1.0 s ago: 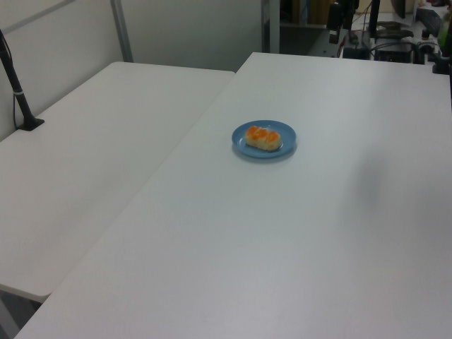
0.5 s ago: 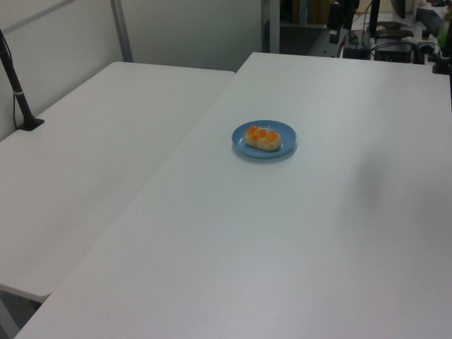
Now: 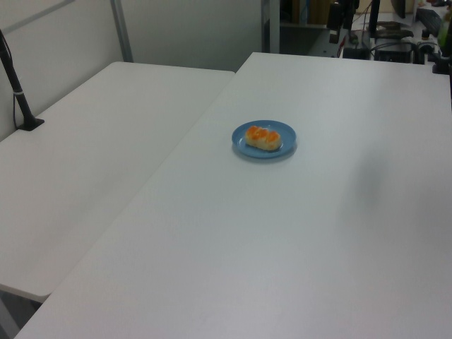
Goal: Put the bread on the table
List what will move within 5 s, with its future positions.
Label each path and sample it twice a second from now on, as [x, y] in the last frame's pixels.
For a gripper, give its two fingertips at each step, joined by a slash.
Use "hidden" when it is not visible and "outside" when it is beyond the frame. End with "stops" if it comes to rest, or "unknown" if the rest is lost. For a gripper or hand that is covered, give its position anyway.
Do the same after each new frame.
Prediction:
bread: [263, 138] [263, 138] [263, 138] [263, 138] [263, 138] [263, 138] [263, 138] [263, 138] [261, 136] [271, 109] [294, 88]
gripper: [346, 30]/[334, 43] [346, 30]/[334, 44] [346, 30]/[334, 44] [344, 40]/[332, 54] [313, 68]/[302, 83] [287, 106]/[274, 121] [280, 118]/[264, 132] [277, 130]/[263, 143] [270, 138]/[266, 141] [274, 113]/[272, 115] [304, 81]/[303, 83]

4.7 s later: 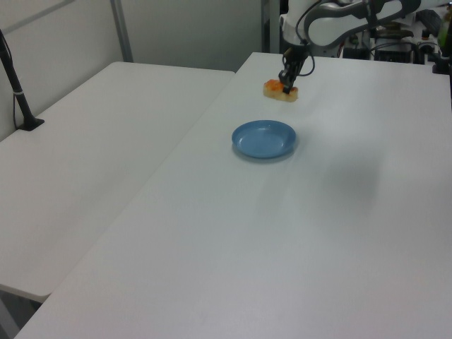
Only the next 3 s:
bread: [280, 91] [307, 86] [315, 94] [317, 99] stops
gripper: [287, 92]/[286, 94] [316, 81]/[316, 83] [325, 96]/[325, 98] [324, 91]/[323, 101] [332, 66]/[325, 80] [344, 36]/[330, 47] [340, 37]/[327, 49]

